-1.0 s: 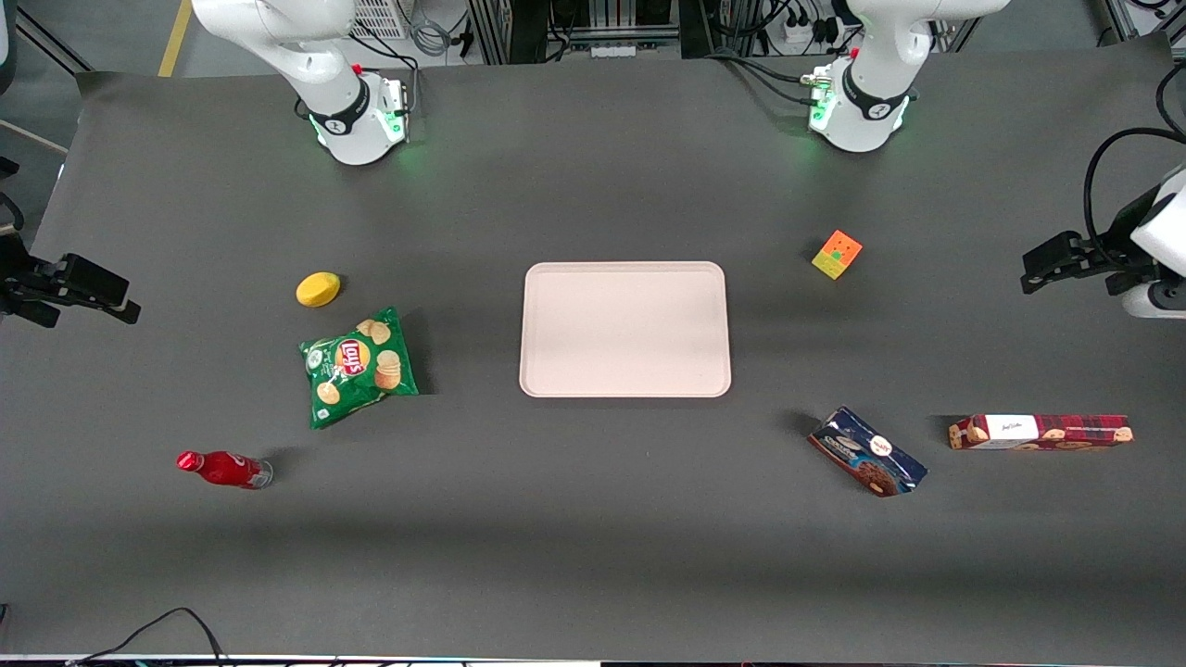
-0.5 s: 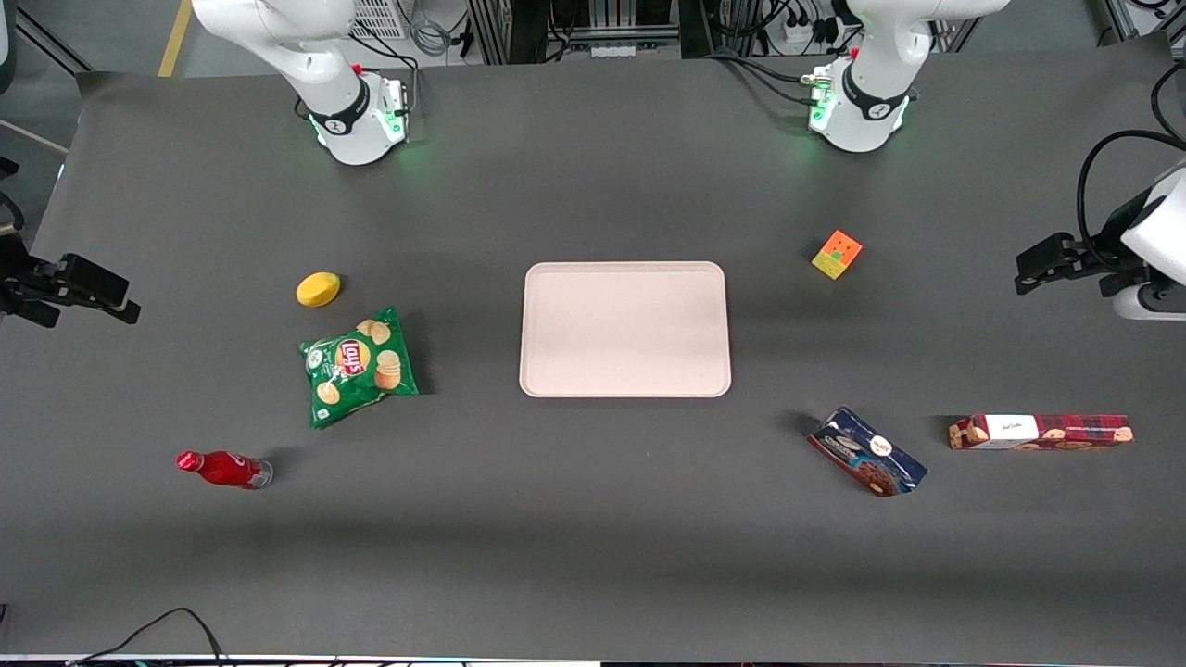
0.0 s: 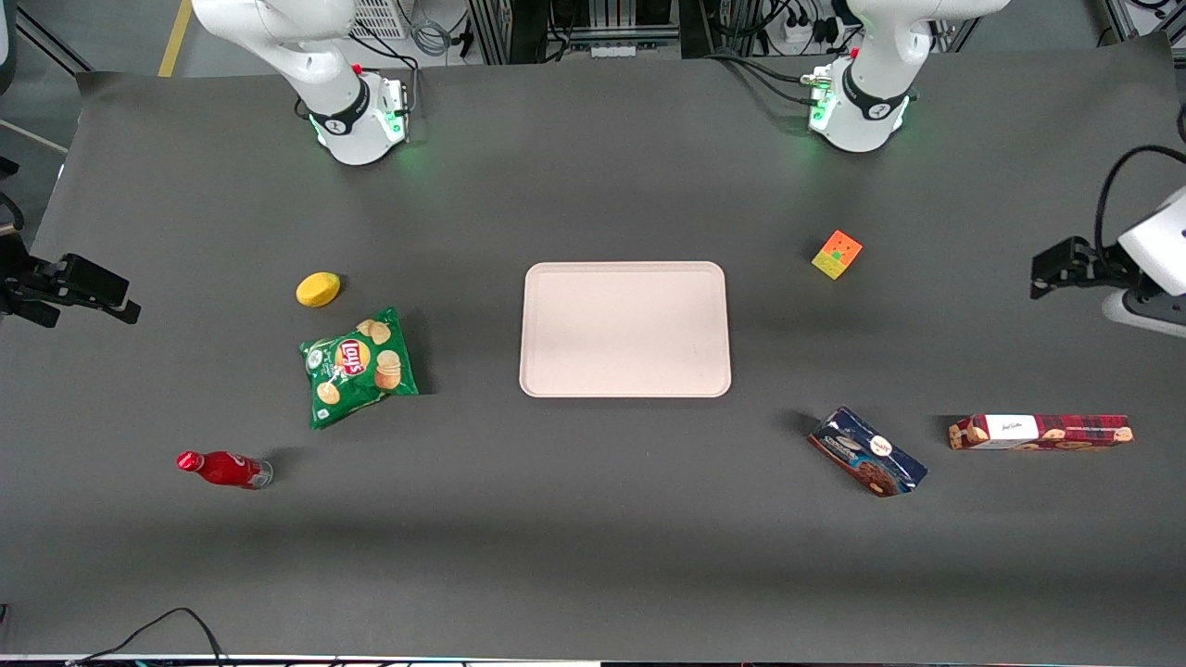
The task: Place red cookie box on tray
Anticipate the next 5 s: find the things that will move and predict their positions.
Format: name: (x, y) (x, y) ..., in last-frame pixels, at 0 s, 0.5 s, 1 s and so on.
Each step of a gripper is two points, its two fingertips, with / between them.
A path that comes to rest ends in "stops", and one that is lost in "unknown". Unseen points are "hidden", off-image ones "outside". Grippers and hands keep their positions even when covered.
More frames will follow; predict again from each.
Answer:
red cookie box: (1040, 432) (1040, 432) (1040, 432) (1040, 432) (1040, 432) (1040, 432) (1040, 432) (1041, 423) (1043, 413) (951, 354) (843, 318)
gripper: (1034, 292)/(1113, 310) (1083, 342)/(1146, 392) (1069, 359)/(1106, 413) (1049, 386)/(1076, 439) (1040, 390)/(1062, 441) (1026, 403)/(1049, 453) (1025, 411)/(1044, 452) (1030, 430)/(1036, 442) (1038, 415)/(1049, 426) (941, 349)/(957, 355) (824, 310)/(839, 312)

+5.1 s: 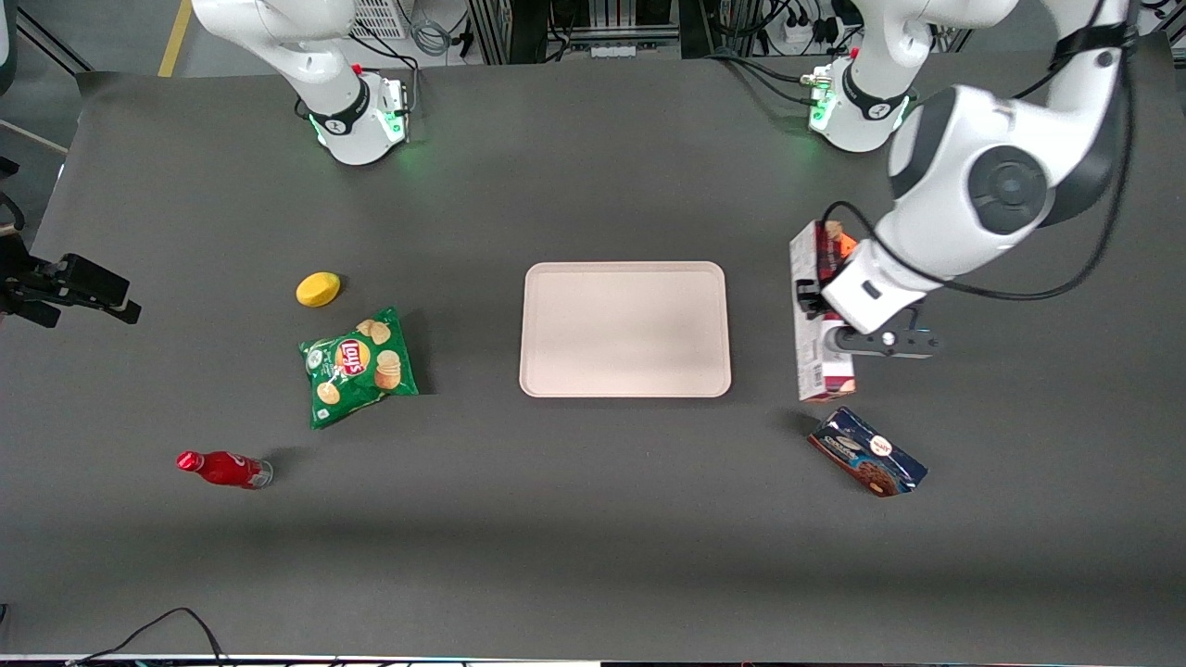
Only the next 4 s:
red cookie box: (821, 311) (743, 304) (720, 294) (707, 293) stops
gripper: (809, 314)/(824, 314) (732, 306)/(744, 306) (710, 290)/(721, 290) (694, 292)/(705, 292) (694, 295)/(710, 295) (693, 304)/(740, 301) (813, 331)/(870, 337) (949, 315)/(1012, 323) (1027, 258)/(1108, 267)

